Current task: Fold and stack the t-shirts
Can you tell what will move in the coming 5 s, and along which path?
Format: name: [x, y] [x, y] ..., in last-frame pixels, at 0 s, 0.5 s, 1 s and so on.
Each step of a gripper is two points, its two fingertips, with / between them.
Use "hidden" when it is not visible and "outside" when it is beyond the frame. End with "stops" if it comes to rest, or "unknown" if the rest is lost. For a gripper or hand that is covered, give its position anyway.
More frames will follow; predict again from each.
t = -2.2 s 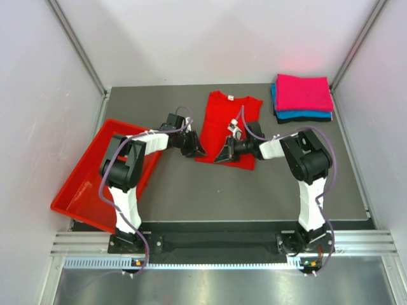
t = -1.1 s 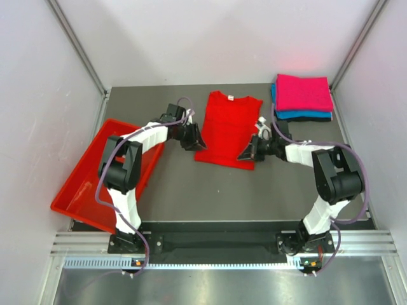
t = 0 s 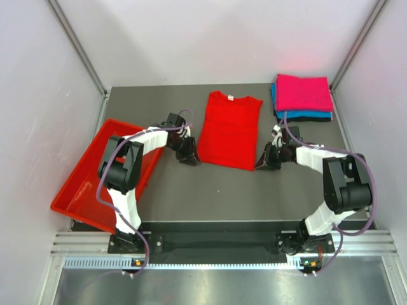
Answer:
red t-shirt: [229, 132] [229, 132] [229, 132] [229, 132] [229, 132] [229, 132] [229, 132] [229, 132] [229, 132] [230, 134] [232, 157]
robot's left gripper: [196, 164]/[200, 163] [193, 160]/[198, 159] [192, 157]/[198, 155] [192, 162]/[197, 160] [193, 162]/[197, 161] [194, 160]/[199, 158] [194, 160]/[199, 157] [194, 158]/[198, 156] [195, 161]/[196, 160] [198, 165]/[198, 165] [195, 195]/[198, 194]
robot's right gripper: [255, 167]/[256, 168] [253, 166]/[259, 168] [252, 168]/[256, 169] [252, 168]/[255, 169] [255, 169]/[255, 169] [258, 169]/[258, 169] [259, 169]/[261, 170] [253, 166]/[258, 167] [253, 167]/[253, 167] [257, 170]/[257, 170] [262, 195]/[263, 195]

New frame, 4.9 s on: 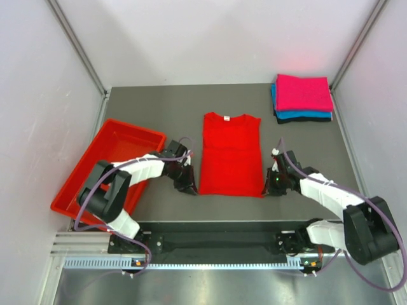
red t-shirt: [231, 157] [232, 158] [232, 158] [232, 158] [232, 158] [232, 158] [232, 158] [232, 158] [232, 158] [231, 159] [231, 146]
robot's left gripper: [196, 193]/[198, 193] [194, 193]/[201, 191] [198, 195]/[201, 194] [198, 194]/[198, 194] [198, 195]/[198, 195] [197, 197]/[197, 197] [195, 192]/[200, 190] [198, 193]/[203, 191] [203, 195]/[203, 195] [203, 192]/[203, 192] [205, 154]/[205, 154]
robot's right gripper: [263, 193]/[263, 193] [261, 197]/[266, 199] [262, 199]/[263, 199] [264, 200]/[264, 200] [260, 197]/[268, 199] [262, 197]/[262, 197] [262, 197]/[262, 197] [262, 198]/[262, 198] [263, 197]/[263, 197] [264, 191]/[264, 191] [265, 156]/[265, 156]

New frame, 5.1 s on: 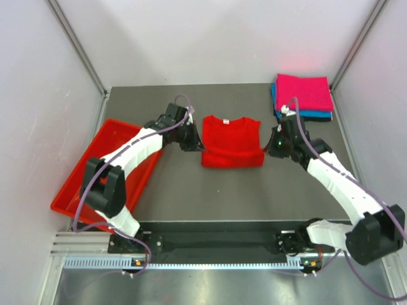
red t-shirt: [231, 144] [231, 137] [231, 133] [230, 127] stops
robot's left gripper: [205, 150]/[205, 150] [205, 122]/[205, 122] [208, 116]/[208, 116] [208, 105]/[208, 105] [197, 101]/[202, 98] [218, 115]/[222, 114] [208, 115]/[212, 113] [219, 107]/[222, 105] [206, 99]/[209, 96] [214, 113]/[219, 111] [205, 132]/[210, 130]
robot's right gripper: [266, 150]/[266, 150] [261, 123]/[261, 123] [259, 116]/[259, 116] [259, 111]/[259, 111] [251, 110]/[267, 115] [244, 129]/[260, 132] [249, 142]/[259, 144] [246, 117]/[246, 117] [250, 128]/[251, 129] [251, 113]/[252, 114] [255, 118]/[258, 120]

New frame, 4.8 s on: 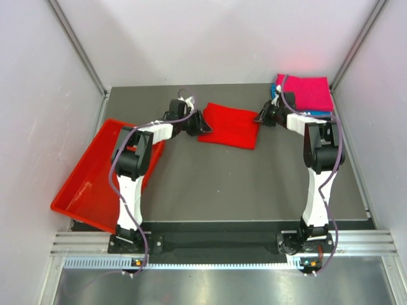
red t-shirt: [230, 126] [230, 126] [230, 126] [231, 126] [236, 124] [263, 112] [289, 101] [300, 94] stops
robot's left gripper: [206, 132]/[211, 131] [203, 134]/[208, 132] [207, 137]/[213, 135] [199, 137]/[205, 136] [194, 143]/[200, 142] [195, 145]/[201, 144] [196, 146]/[202, 146] [197, 147]/[202, 146] [197, 149]/[203, 148] stops
robot's right gripper: [255, 120]/[257, 121] [257, 113]/[265, 116] [252, 119]/[262, 123] [254, 123]/[254, 123] [258, 111]/[258, 111] [271, 104]/[271, 104] [305, 82]/[305, 82] [323, 72]/[323, 72] [328, 81]/[328, 81] [333, 80]/[333, 80] [324, 79]/[341, 89]

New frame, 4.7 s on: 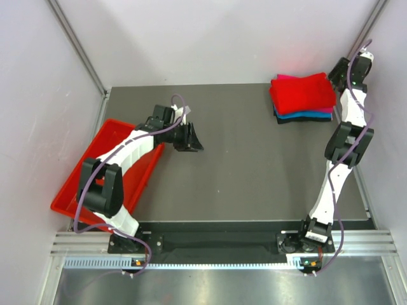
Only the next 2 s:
robot's left gripper: [198, 150]/[204, 149] [201, 143]/[206, 142] [199, 134]/[204, 133] [184, 133]/[196, 136] [177, 131]/[191, 135]
robot's right gripper: [329, 75]/[340, 81] [322, 76]/[341, 86] [282, 121]/[302, 125] [282, 141]/[301, 141] [281, 141]/[300, 141]

